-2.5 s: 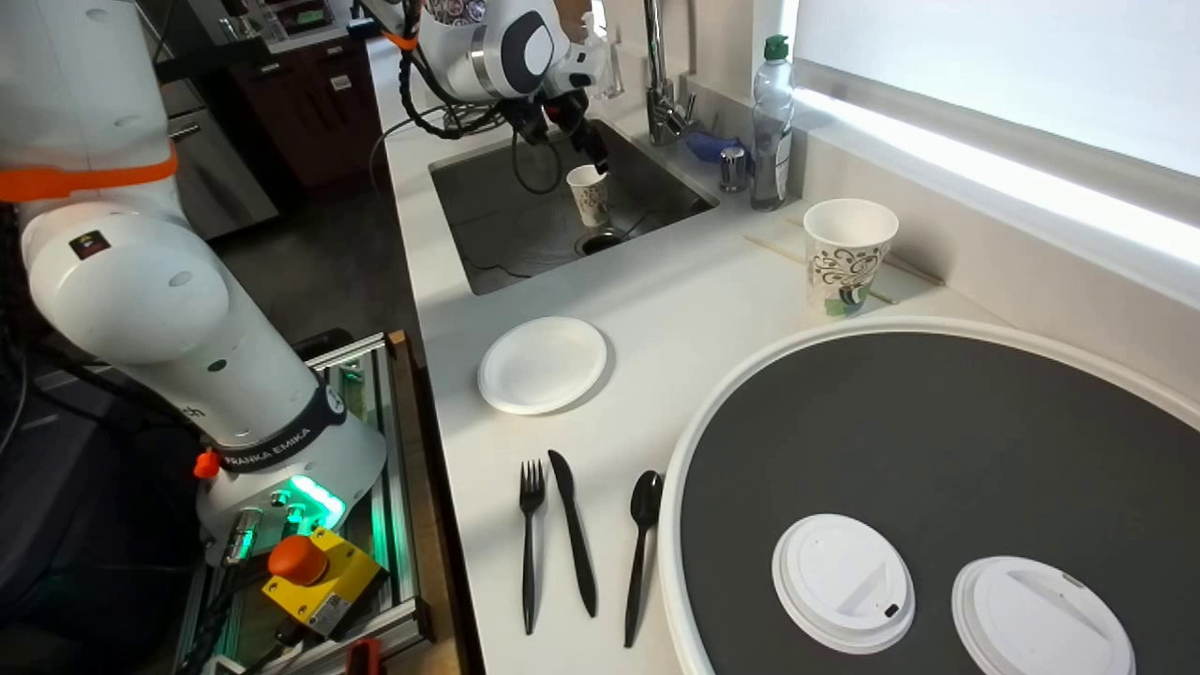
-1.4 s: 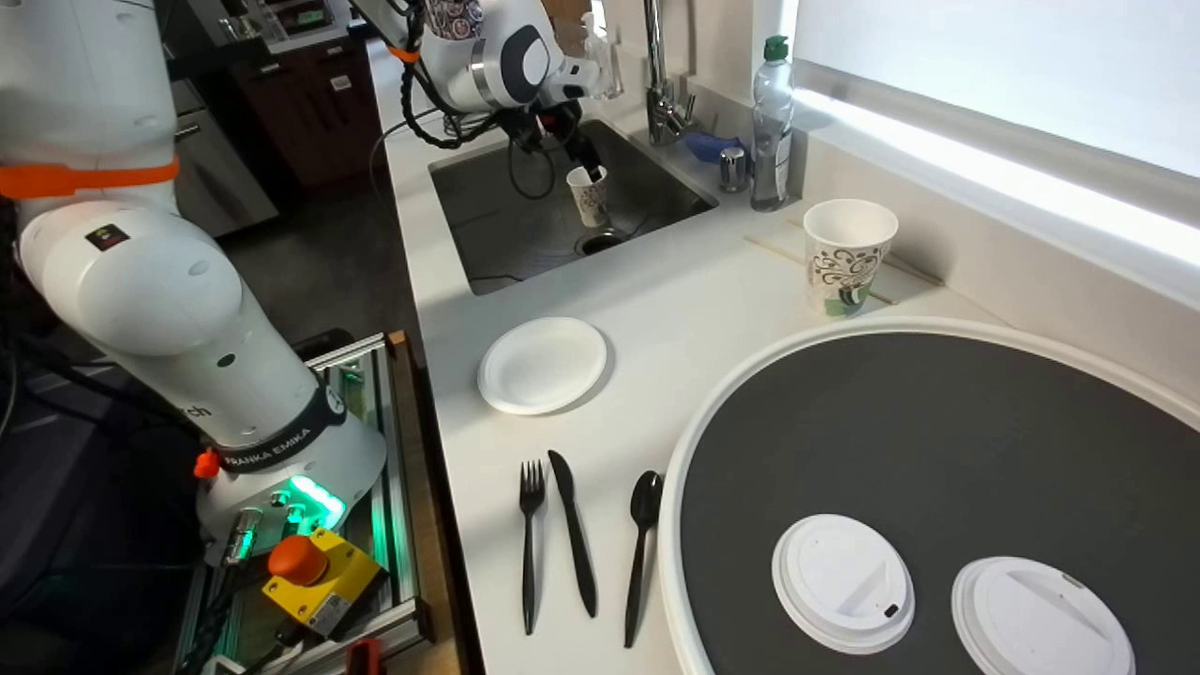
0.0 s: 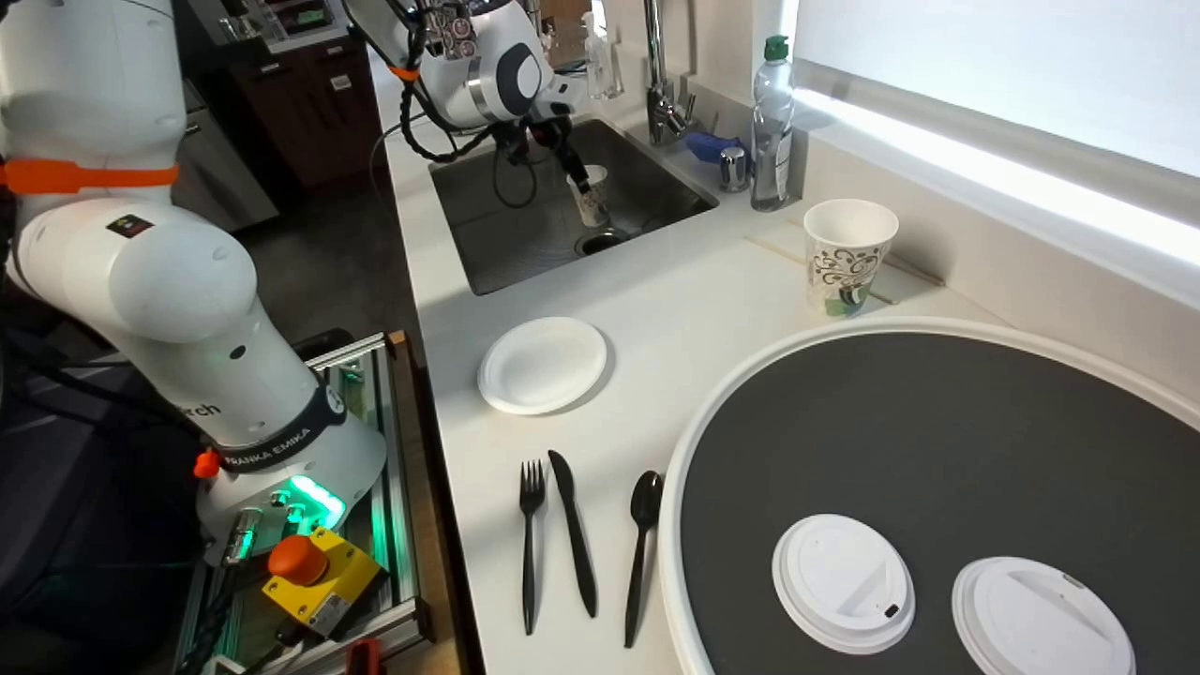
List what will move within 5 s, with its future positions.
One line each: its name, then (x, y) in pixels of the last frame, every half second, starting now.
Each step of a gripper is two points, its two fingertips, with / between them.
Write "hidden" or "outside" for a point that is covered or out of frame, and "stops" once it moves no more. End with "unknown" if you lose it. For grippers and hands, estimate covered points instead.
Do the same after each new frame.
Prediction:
gripper: (586, 191)/(570, 171) (592, 198)/(581, 180) (595, 198)/(587, 182) (595, 194)/(593, 190) (593, 189)/(592, 187) (591, 189)/(590, 188) stops

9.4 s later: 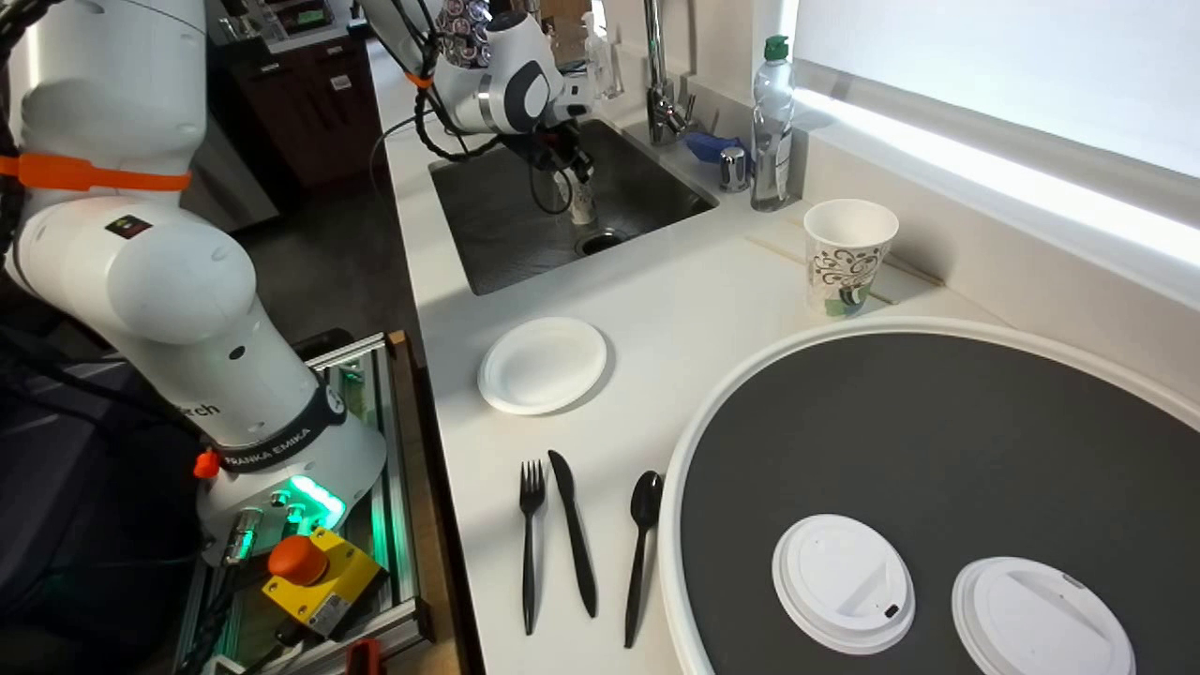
gripper: (584, 180)/(583, 180) (584, 180)/(582, 179) (602, 175)/(586, 163) (641, 165)/(618, 145) (672, 145)/(654, 124) (675, 137)/(662, 111) (680, 125)/(669, 93) (686, 119)/(676, 85) (691, 113)/(682, 76) (691, 105)/(682, 64) (689, 108)/(682, 65)

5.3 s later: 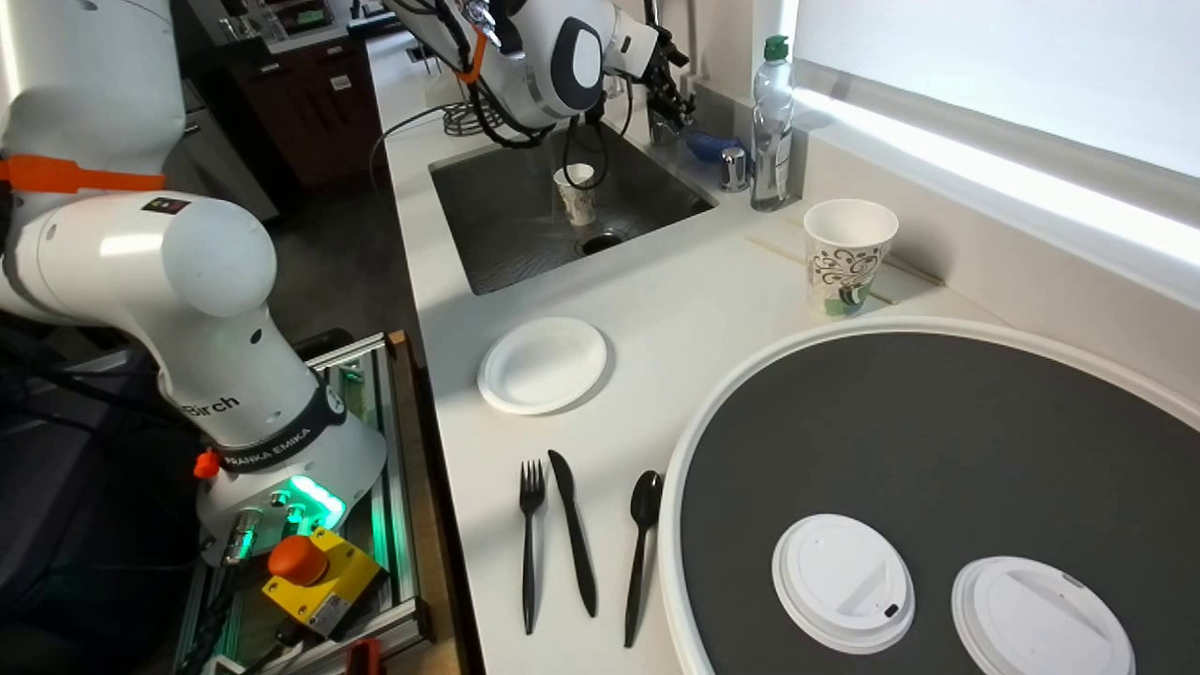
gripper: (690, 109)/(683, 65) (689, 104)/(681, 61) (691, 85)/(678, 40) (692, 83)/(678, 38) (699, 66)/(682, 24) (711, 59)/(693, 25) (680, 72)/(662, 49) (642, 74)/(620, 58) (594, 71)/(570, 57) (561, 79)/(540, 59) (533, 88)/(514, 65)

